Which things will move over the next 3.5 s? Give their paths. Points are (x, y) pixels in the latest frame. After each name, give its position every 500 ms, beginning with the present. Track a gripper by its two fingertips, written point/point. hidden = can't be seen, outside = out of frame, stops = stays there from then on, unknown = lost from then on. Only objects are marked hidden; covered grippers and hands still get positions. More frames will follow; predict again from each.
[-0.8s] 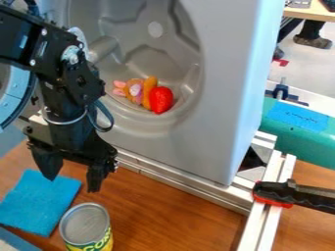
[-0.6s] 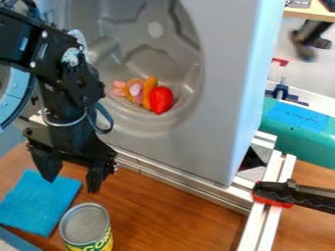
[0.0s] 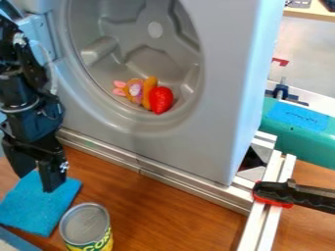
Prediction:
yellow and green corn can: (87, 232) (87, 232) (87, 232) (88, 233) (122, 241) (157, 248) hidden hidden
black robot gripper: (22, 177)/(48, 192) (24, 196)/(51, 207) (34, 217)/(61, 224) (55, 228)/(82, 236) (93, 241)/(122, 245) (123, 245)/(154, 246) (104, 212)/(141, 219) (89, 187)/(130, 198)

